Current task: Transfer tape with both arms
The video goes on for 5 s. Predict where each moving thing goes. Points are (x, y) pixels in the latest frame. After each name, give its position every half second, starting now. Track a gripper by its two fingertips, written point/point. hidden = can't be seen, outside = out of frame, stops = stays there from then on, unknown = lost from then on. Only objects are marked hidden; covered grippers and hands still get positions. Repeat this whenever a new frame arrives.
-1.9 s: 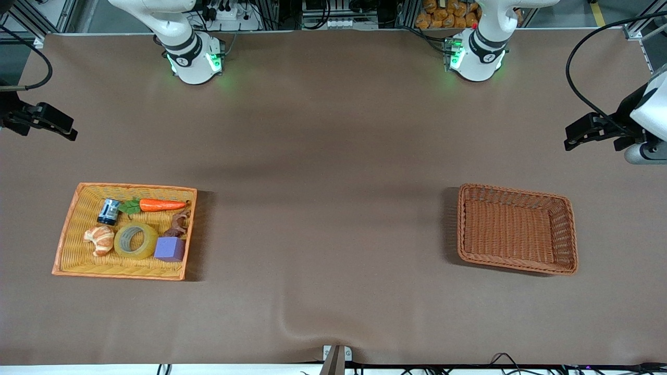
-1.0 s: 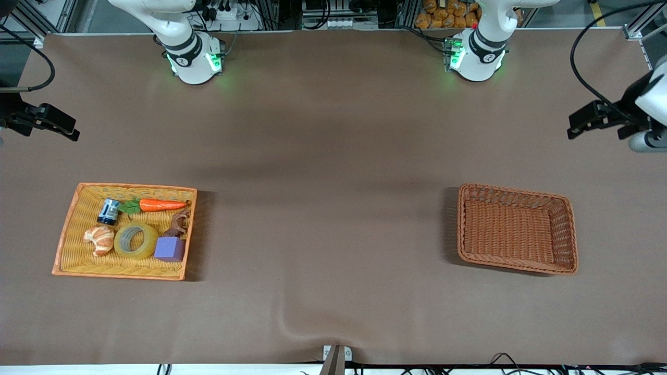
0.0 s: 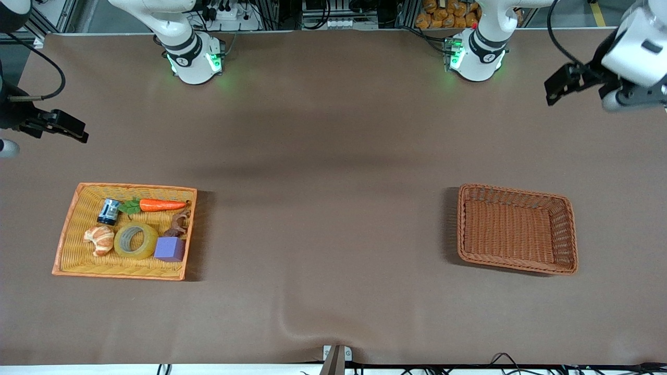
yellow tape roll: (135, 241) (135, 241) (135, 241) (135, 241) (135, 241) (136, 241) (136, 239) (137, 238) (130, 229) (138, 219) (193, 219)
robot's left gripper: (550, 101)/(598, 94) (572, 127)/(618, 120) (572, 144)/(615, 139) (553, 155)/(596, 150) (554, 157)/(597, 152) (558, 155)/(600, 149) (554, 154)/(597, 149) (556, 151)/(599, 146) (565, 142)/(611, 137) (562, 143)/(607, 138) (548, 144)/(590, 140)
robot's right gripper: (43, 134)/(85, 139) (67, 163)/(102, 169) (83, 196)/(115, 202) (90, 221)/(117, 228) (104, 231)/(129, 238) (111, 229)/(134, 236) (118, 230)/(132, 235) (123, 232)/(129, 234) (111, 228)/(117, 230) (114, 208)/(120, 211) (171, 209)/(177, 213)

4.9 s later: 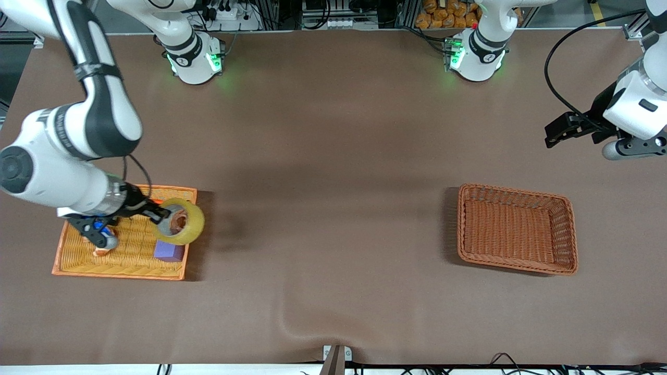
yellow tape roll: (180, 221) (271, 205) (334, 205) (351, 206) (353, 206) (353, 206) (353, 206) (353, 206) (355, 208) (409, 217) (462, 226)
robot's left gripper: (549, 144)/(591, 140) (541, 145)/(583, 141) (529, 151)/(551, 148) (507, 164)/(508, 164) (466, 175)/(467, 175) (400, 185)/(414, 182) (360, 199)/(389, 195) (354, 203)/(378, 200) (363, 207)/(370, 206) (447, 216)/(455, 215) (512, 221)/(519, 220)
robot's right gripper: (163, 209)/(168, 213) (251, 192)/(257, 196) (321, 195)/(327, 199) (337, 194)/(346, 201) (297, 205)/(321, 223) (232, 209)/(261, 222) (152, 195)/(184, 200) (101, 182)/(136, 184) (62, 170)/(104, 169) (45, 155)/(89, 153) (39, 132)/(83, 132)

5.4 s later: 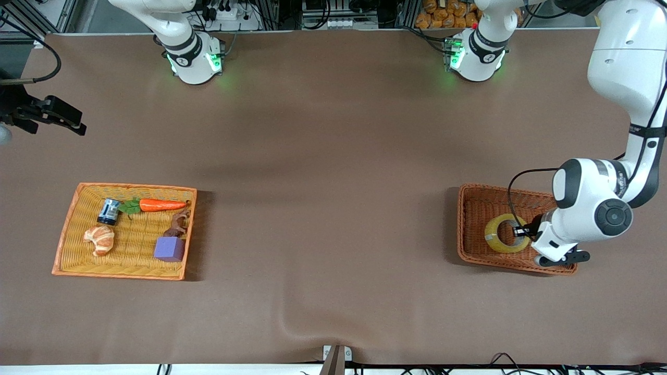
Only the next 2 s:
robot's left gripper: (519, 232)/(525, 231) (525, 241)/(552, 238) (556, 192)/(599, 188) (557, 156)/(602, 151) (557, 149)/(601, 144)

